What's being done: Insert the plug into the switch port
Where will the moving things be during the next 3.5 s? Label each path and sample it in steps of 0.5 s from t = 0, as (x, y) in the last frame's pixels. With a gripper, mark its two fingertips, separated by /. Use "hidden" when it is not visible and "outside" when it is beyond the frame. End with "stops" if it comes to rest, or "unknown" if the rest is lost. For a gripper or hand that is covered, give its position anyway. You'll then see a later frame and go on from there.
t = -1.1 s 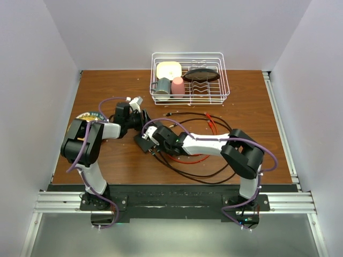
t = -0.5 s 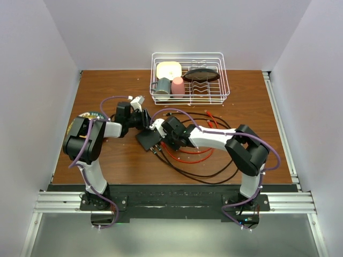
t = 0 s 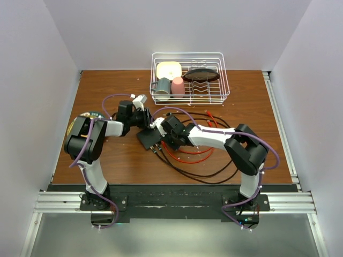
black network switch: (151, 137) (152, 134) (154, 135) (154, 135) (155, 135) (155, 137) (157, 139) (159, 138)
red cable with plug: (192, 141) (192, 140) (193, 140) (193, 140) (193, 140) (195, 138) (196, 136) (197, 135)
black cables with plugs: (197, 148) (197, 148) (198, 148) (198, 148) (199, 148) (202, 148) (204, 147) (206, 145)
robot's left gripper: (156, 125)/(159, 125) (160, 123)/(163, 123) (160, 125)/(163, 126) (163, 125)/(166, 126) (164, 125)/(167, 126) (160, 126)/(164, 127) (153, 131)/(162, 129) (142, 127)/(156, 126)
robot's right gripper: (171, 145)/(171, 145) (172, 145)/(172, 145) (173, 144)/(173, 144) (174, 144)/(174, 144) (175, 144)/(175, 144) (175, 145)/(176, 143) (173, 140)/(179, 134) (172, 127)/(187, 116)

